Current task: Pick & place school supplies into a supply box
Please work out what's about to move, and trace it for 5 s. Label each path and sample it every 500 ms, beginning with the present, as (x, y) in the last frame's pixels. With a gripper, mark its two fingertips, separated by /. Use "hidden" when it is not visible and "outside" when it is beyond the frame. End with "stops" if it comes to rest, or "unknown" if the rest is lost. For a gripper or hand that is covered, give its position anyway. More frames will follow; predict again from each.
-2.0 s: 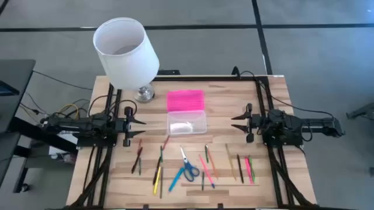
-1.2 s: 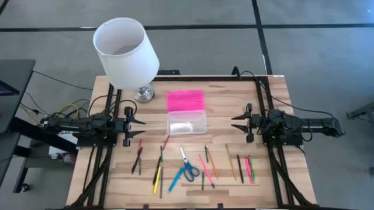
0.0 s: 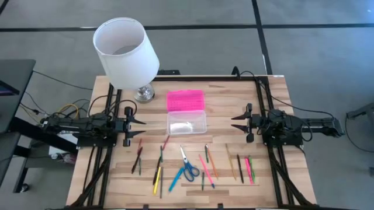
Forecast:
robot's left gripper: (147, 125)/(146, 131) (147, 125)/(146, 129) (146, 118)/(145, 120) (146, 116)/(145, 117) (134, 108)/(131, 111) (125, 98)/(122, 102) (133, 107)/(130, 111) (141, 113)/(139, 116) (143, 113)/(142, 116) (143, 111)/(142, 114) (142, 110)/(141, 113)
robot's right gripper: (231, 125)/(231, 120) (231, 125)/(231, 120) (235, 120)/(233, 117) (243, 112)/(240, 110) (255, 102)/(251, 100) (261, 104)/(257, 99) (225, 122)/(224, 119) (227, 140)/(229, 139) (248, 165)/(251, 164) (254, 170)/(258, 169) (253, 169)/(256, 168)

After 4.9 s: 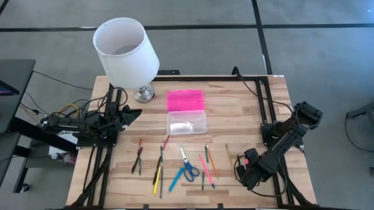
green pen: hidden hidden hidden hidden hidden hidden hidden (213, 126) (201, 120) (194, 118) (194, 119)
robot's right gripper: (253, 170)/(256, 168) (251, 170)/(254, 169) (251, 171)/(252, 170) (250, 169)/(250, 169) (247, 166)/(247, 165) (245, 160)/(245, 160) (233, 148)/(234, 148) (210, 122)/(210, 122) (197, 113)/(197, 112) (194, 121)/(194, 121) (192, 120)/(192, 119)

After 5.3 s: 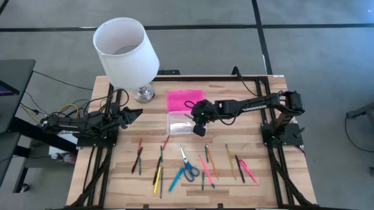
green pen: (195, 119) (193, 122) (192, 124) stops
robot's left gripper: (143, 110)/(143, 112) (144, 112)/(143, 114) (150, 124)/(150, 126) (157, 130)/(159, 134) (137, 137)/(142, 139) (136, 140)/(141, 142) (137, 143)/(142, 145) (137, 144)/(141, 147) (139, 146)/(141, 147) stops
robot's right gripper: (193, 121)/(194, 119) (193, 121)/(194, 119) (196, 121)/(197, 119) (207, 117)/(207, 115) (209, 120)/(210, 117) stops

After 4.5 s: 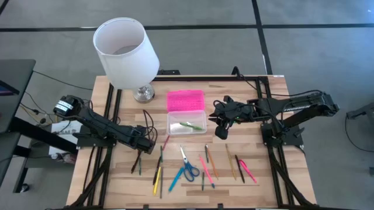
red crayon: (140, 146) (140, 146) (140, 146) hidden hidden hidden hidden hidden hidden hidden (182, 121)
robot's left gripper: (139, 147)/(141, 147) (139, 146)/(141, 148) (140, 147)/(141, 147) (143, 145)/(143, 146) (144, 143)/(144, 143) (144, 143)/(144, 143) (153, 137)/(153, 137) (176, 122)/(176, 122) (185, 121)/(185, 121) (182, 113)/(183, 116) (180, 116)/(181, 120)
robot's right gripper: (209, 119)/(210, 117) (209, 119)/(210, 116) (209, 119)/(210, 116) (208, 119)/(209, 116) (207, 116)/(208, 114) (207, 116)/(208, 114) (207, 116)/(207, 114) (206, 116)/(207, 114) (208, 123)/(208, 120) (211, 126)/(211, 124) (222, 134)/(223, 131)

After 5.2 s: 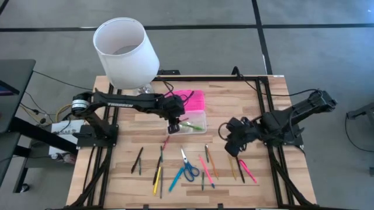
robot's right gripper: (227, 140)/(228, 138) (244, 163)/(246, 162) (248, 175)/(251, 174) (247, 173)/(249, 172) (245, 174)/(251, 170) (245, 174)/(250, 171) (245, 173)/(247, 172) stops

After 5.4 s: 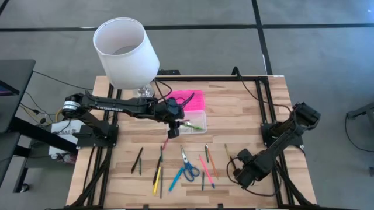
pink pen: hidden hidden (220, 130) (199, 121) (195, 121) (191, 121) stops
robot's left gripper: (184, 118)/(184, 123) (182, 122)/(182, 126) (171, 120)/(173, 124) (159, 124)/(161, 128) (157, 125)/(160, 129) (157, 125)/(159, 129) (156, 125)/(159, 129) (149, 137)/(152, 140) (139, 147)/(143, 149) (137, 148)/(141, 150) (138, 152)/(141, 155)
robot's right gripper: (250, 169)/(250, 169) (237, 150)/(238, 150) (218, 130)/(218, 129) (197, 122)/(197, 122) (193, 122)/(193, 121) (189, 121)/(189, 120) (191, 120)/(191, 117) (192, 119)/(193, 116) (200, 122)/(201, 119) stops

